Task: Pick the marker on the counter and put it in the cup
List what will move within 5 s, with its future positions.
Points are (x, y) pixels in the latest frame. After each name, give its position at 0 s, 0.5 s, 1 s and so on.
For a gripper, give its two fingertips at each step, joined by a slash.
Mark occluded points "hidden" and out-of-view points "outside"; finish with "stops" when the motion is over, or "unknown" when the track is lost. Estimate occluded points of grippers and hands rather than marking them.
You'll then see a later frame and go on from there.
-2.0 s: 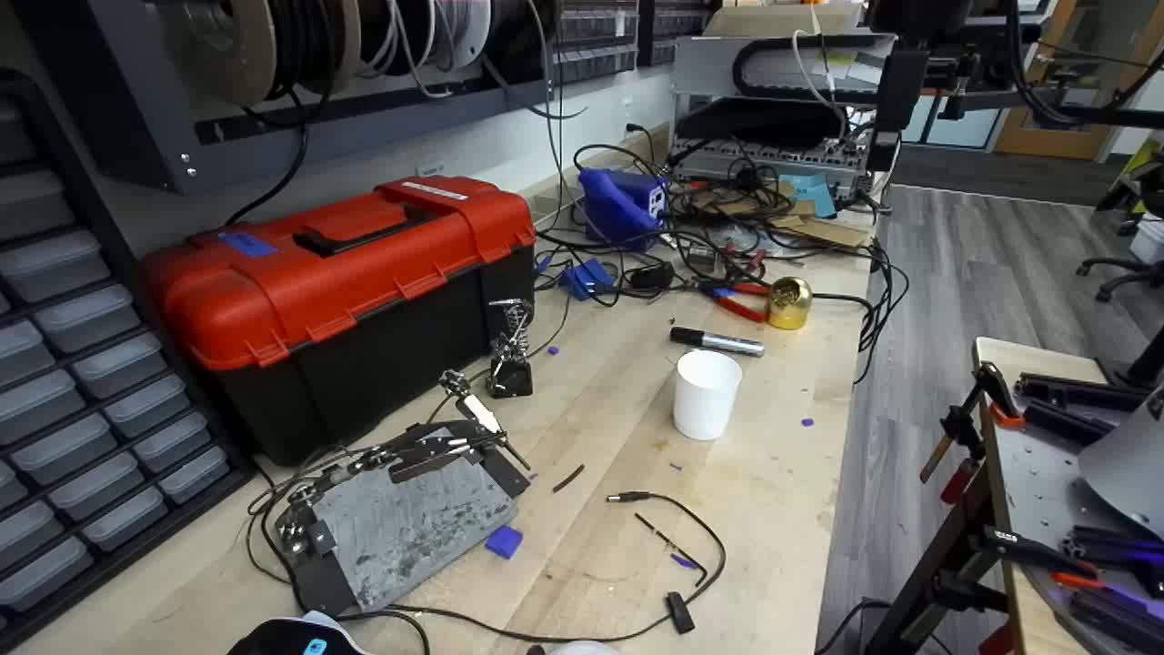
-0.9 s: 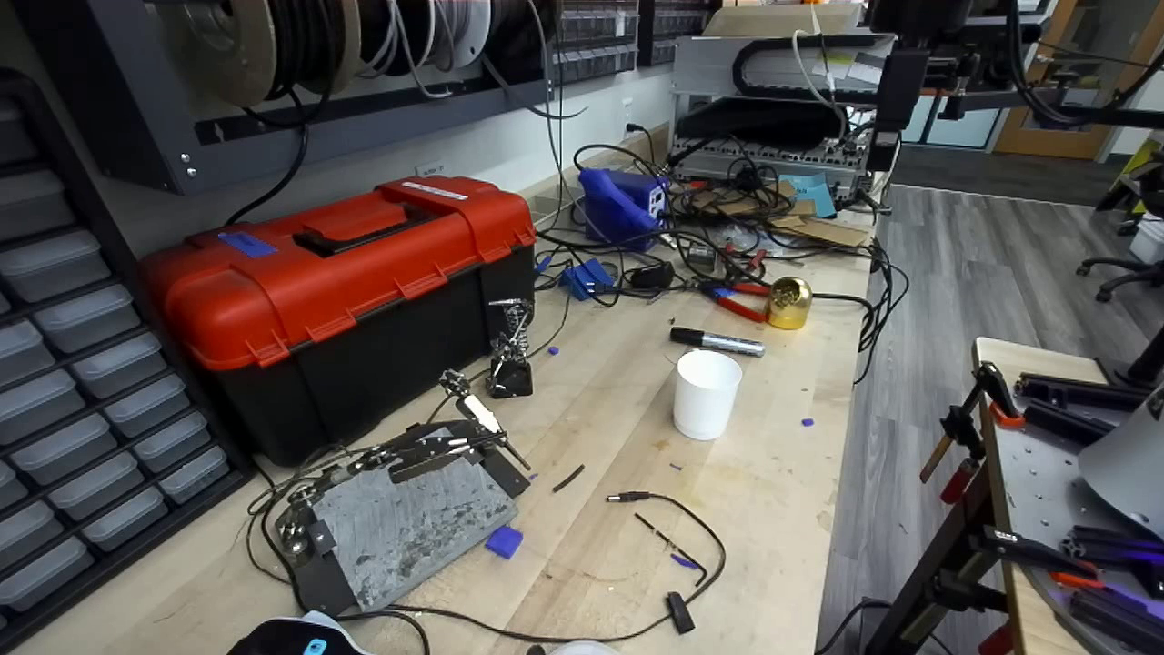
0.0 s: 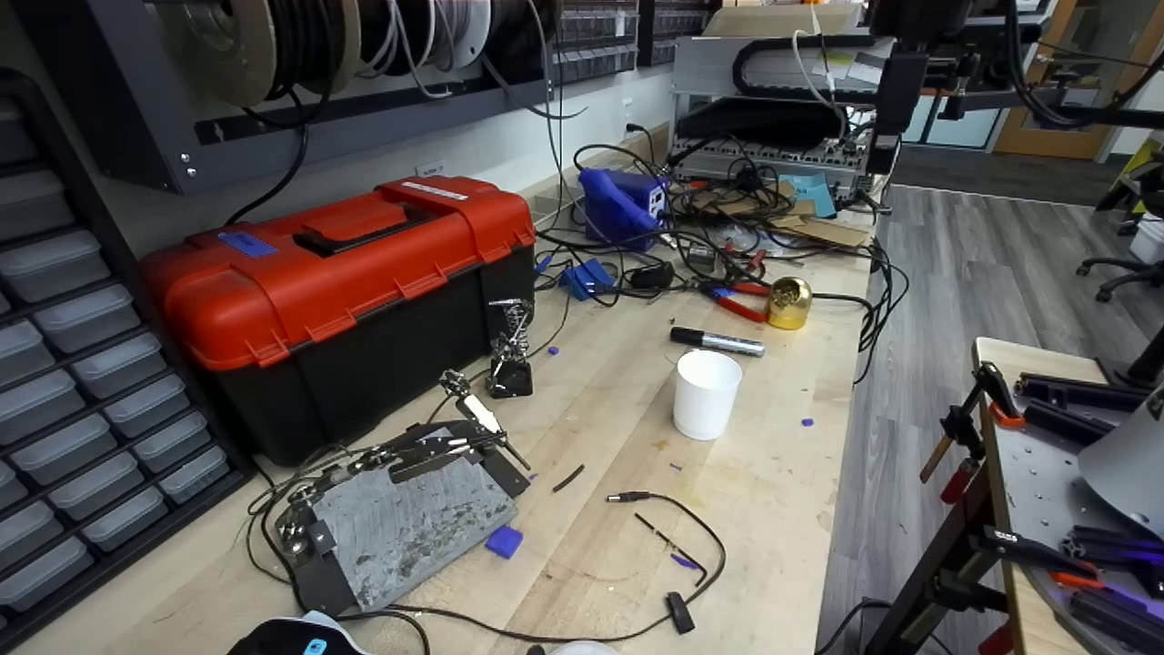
gripper: (877, 152)/(875, 172) (847, 185)/(847, 209) (813, 232)/(816, 259) (771, 266)/(773, 296) (743, 279)/(741, 308) (740, 292)/(736, 320) (741, 296)/(737, 324) (744, 312)/(742, 342) (741, 318)/(740, 349) (745, 328)/(745, 360) (751, 340)/(752, 374)

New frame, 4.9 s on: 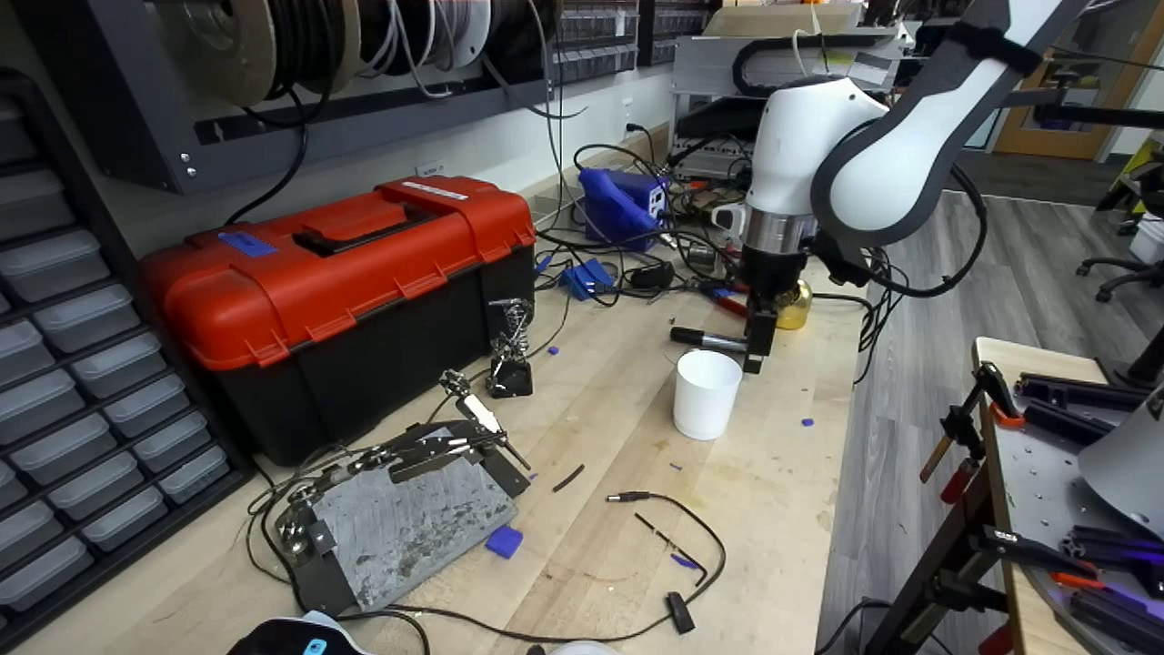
silver marker with black cap: (717, 342) (715, 346) (713, 353) (708, 336) (707, 312) (708, 294) (713, 290) (749, 286) (780, 288) (777, 299) (762, 311)
gripper: (750, 336)/(750, 369) (748, 351)/(749, 377) (741, 357)/(742, 366) (736, 344)/(736, 352) (736, 313)/(737, 321) (737, 294)/(738, 301) (740, 293)/(743, 298) (782, 284)/(789, 288) (813, 280)/(826, 282) (805, 283)/(820, 284) (785, 296)/(799, 297)

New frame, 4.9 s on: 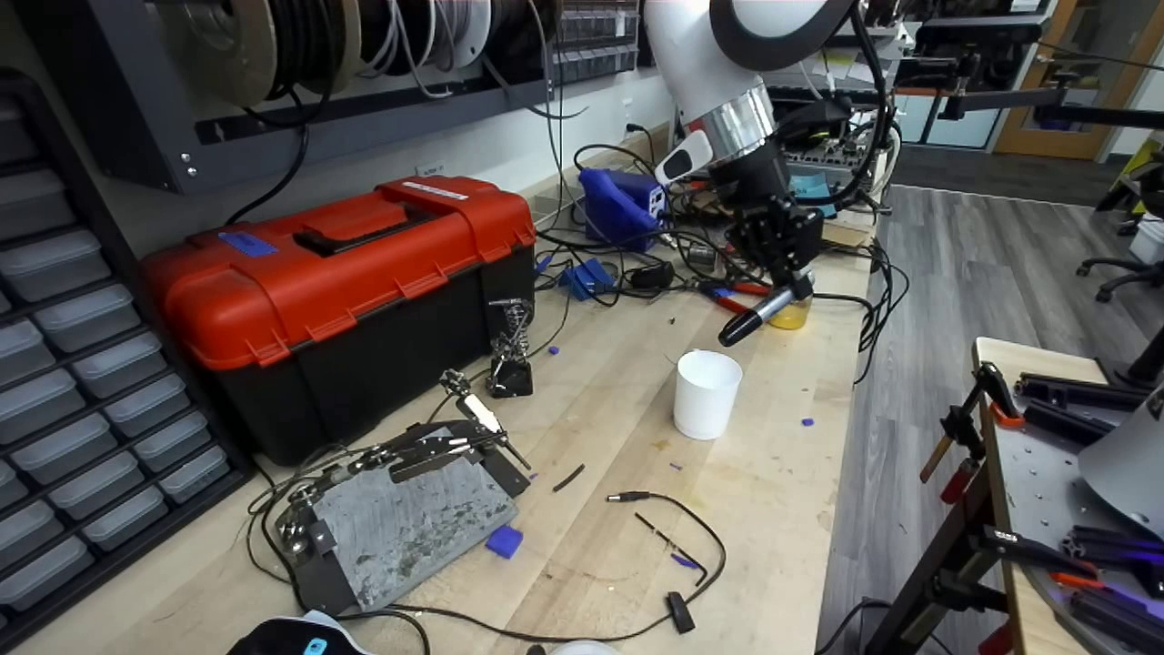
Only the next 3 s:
silver marker with black cap: (764, 311) (748, 313) (737, 312) (740, 319) (735, 334) (730, 348) (726, 354)
gripper: (788, 295)/(802, 296) (769, 293)/(782, 293) (754, 285)/(768, 284) (753, 290)/(767, 289) (745, 302)/(758, 302) (734, 311)/(754, 310) (703, 298)/(750, 296)

